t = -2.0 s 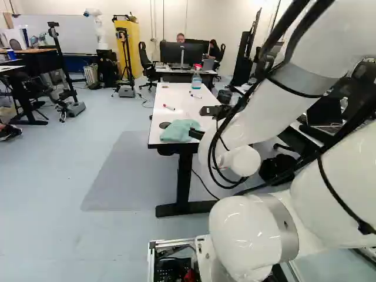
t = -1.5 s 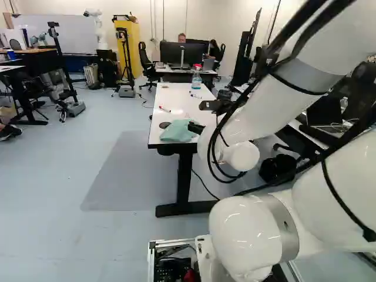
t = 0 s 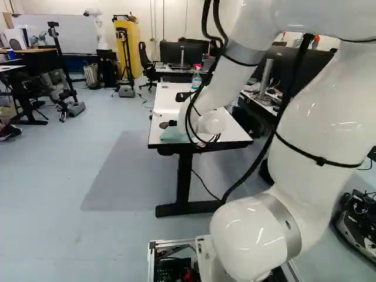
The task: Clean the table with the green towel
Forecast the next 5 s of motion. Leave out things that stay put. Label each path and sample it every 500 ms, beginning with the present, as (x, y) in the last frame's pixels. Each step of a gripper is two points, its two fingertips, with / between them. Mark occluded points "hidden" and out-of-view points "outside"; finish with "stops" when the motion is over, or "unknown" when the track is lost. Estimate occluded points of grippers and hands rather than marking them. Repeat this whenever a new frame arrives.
green towel: (179, 131) (179, 131) (179, 131) (179, 131) (180, 131) (180, 130) (186, 126) (194, 120) (202, 115) (208, 112) (211, 110)
red-capped marker: (156, 113) (153, 114) (146, 140) (150, 188) stops
robot's right gripper: (173, 123)/(195, 121) (169, 127)/(191, 124) (169, 130)/(191, 128) (169, 129)/(191, 127) (175, 129)/(185, 128) (178, 127)/(181, 127) (183, 121)/(186, 121) (192, 115)/(195, 115) (201, 109)/(204, 109) (207, 107)/(210, 107) (211, 107)/(214, 107)

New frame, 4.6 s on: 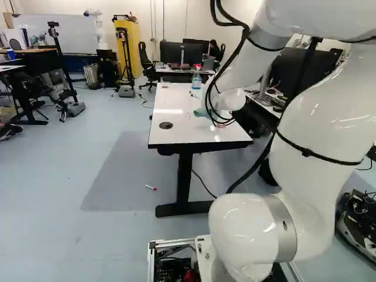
green towel: (209, 111) (212, 112) (212, 116) (212, 119) (212, 121) (212, 122) (213, 122) (214, 121) (215, 122) (216, 125) (216, 126)
robot's right gripper: (208, 107)/(211, 107) (212, 108)/(214, 108) (211, 113)/(214, 113) (211, 115)/(214, 115) (211, 118)/(213, 118) (210, 121)/(213, 122) (210, 121)/(213, 121) (211, 121)/(213, 121) (216, 120)/(219, 121) (220, 124)/(223, 125) (214, 125)/(217, 125)

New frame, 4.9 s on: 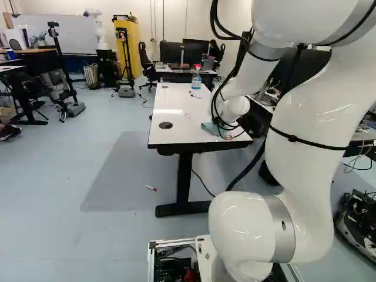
green towel: (217, 127) (213, 123) (219, 123) (223, 125) (220, 125) (217, 124) (210, 124) (204, 126) (204, 125) (203, 119) (201, 111)
robot's right gripper: (215, 125)/(218, 125) (211, 122)/(214, 122) (217, 121)/(220, 121) (222, 124)/(225, 124) (217, 124)/(220, 124) (217, 121)/(220, 121) (210, 120)/(213, 121) (202, 124)/(205, 124) (201, 124)/(204, 124) (203, 116)/(206, 116) (201, 107)/(204, 107)

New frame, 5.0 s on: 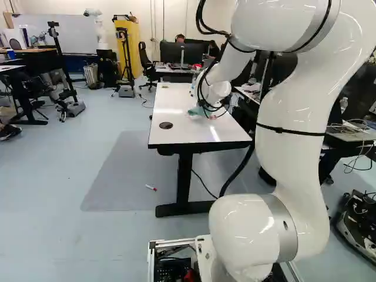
green towel: (201, 110) (199, 111) (198, 112) (198, 114) (197, 116) (197, 116) (197, 116) (197, 114) (192, 113) (187, 113) (185, 116)
robot's right gripper: (201, 107)/(204, 107) (198, 107)/(201, 107) (197, 107)/(200, 107) (197, 111)/(199, 111) (197, 112)/(199, 113) (197, 114)/(199, 114) (197, 114)/(199, 114) (196, 112)/(198, 112) (190, 110)/(193, 110) (184, 111)/(186, 111) (182, 114)/(185, 113)

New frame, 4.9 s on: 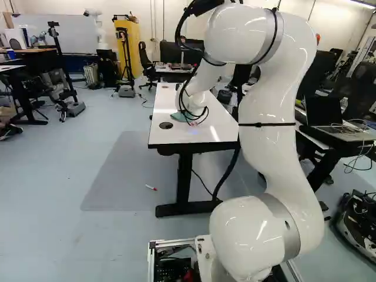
green towel: (184, 115) (186, 119) (193, 121) (199, 120) (201, 117) (199, 114) (193, 112) (187, 113) (185, 115) (186, 119) (193, 121)
robot's right gripper: (182, 113)/(185, 113) (185, 116)/(188, 116) (192, 118)/(195, 118) (199, 118)/(202, 118) (200, 115)/(203, 115) (197, 112)/(200, 112) (191, 110)/(194, 110) (185, 110)/(187, 110) (183, 113)/(185, 113) (185, 116)/(188, 116) (192, 118)/(195, 118)

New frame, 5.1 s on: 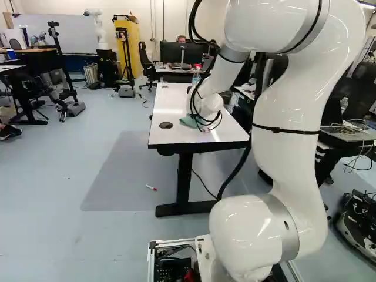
green towel: (194, 121) (200, 120) (200, 120) (199, 124) (198, 125) (197, 120) (197, 112) (196, 109) (196, 112) stops
robot's right gripper: (193, 118)/(196, 118) (200, 117)/(202, 117) (199, 117)/(202, 117) (198, 121)/(201, 121) (197, 123)/(200, 123) (199, 119)/(202, 119) (198, 107)/(200, 107) (196, 103)/(199, 103) (194, 107)/(196, 107) (193, 111)/(196, 111) (193, 112)/(196, 112)

